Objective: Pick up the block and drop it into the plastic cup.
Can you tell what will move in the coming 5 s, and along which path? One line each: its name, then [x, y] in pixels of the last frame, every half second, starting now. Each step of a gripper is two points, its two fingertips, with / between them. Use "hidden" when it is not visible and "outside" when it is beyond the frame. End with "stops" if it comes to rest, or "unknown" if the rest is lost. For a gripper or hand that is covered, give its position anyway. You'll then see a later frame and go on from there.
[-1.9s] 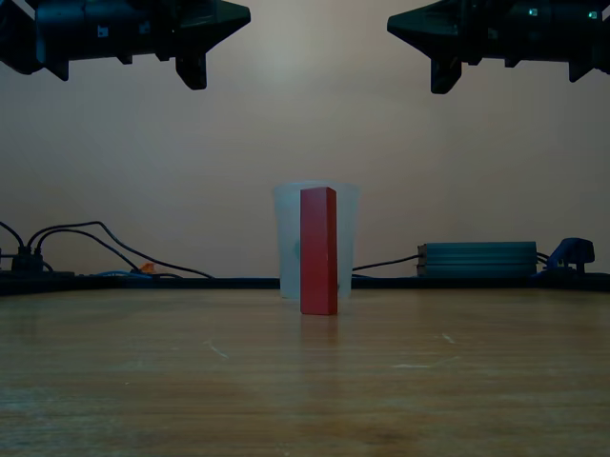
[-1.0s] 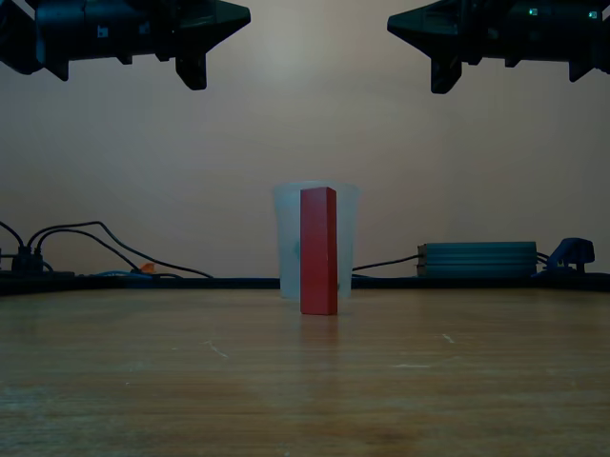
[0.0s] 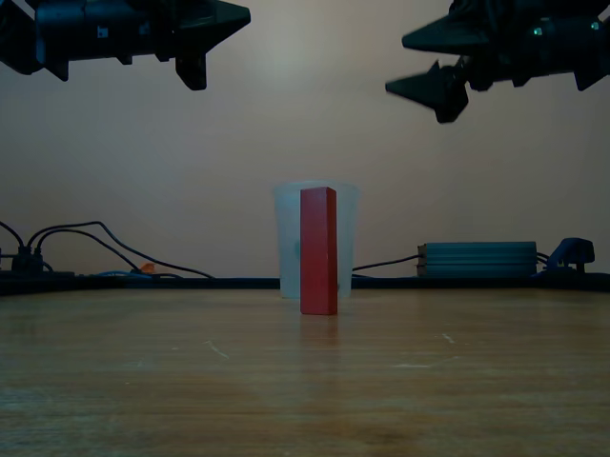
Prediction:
red block: [318, 250] [318, 250] [318, 250] [318, 250] [318, 250] [324, 250] [347, 202] [367, 109] [337, 115] [315, 136] [314, 179]
right gripper: [403, 41]/[387, 87] [389, 130]/[376, 154] [381, 183]/[365, 207] [340, 215]/[329, 238] [310, 230]/[302, 248] [302, 238]/[298, 248] [325, 191]/[323, 199] [351, 98]/[351, 107] [324, 105]/[326, 111] [302, 127]/[305, 131] [295, 130]/[302, 139]

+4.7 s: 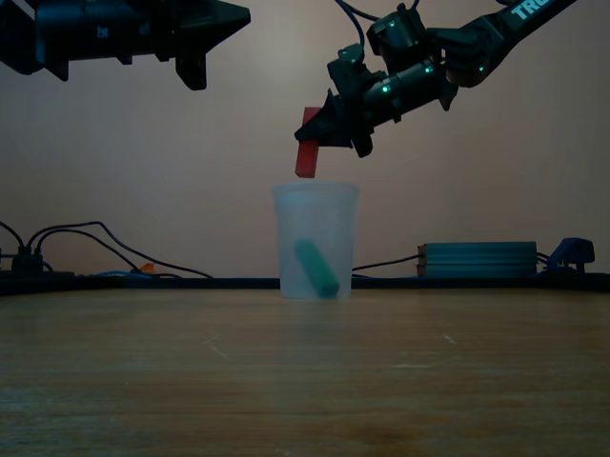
red block: [309, 143] [317, 202] [326, 262] stops
green block: [316, 269] [310, 263] [304, 257] stops
right gripper: [295, 134]/[298, 138] [295, 128]/[305, 139] [295, 121]/[311, 141] [372, 73]/[375, 80] [406, 73]/[406, 78] stops

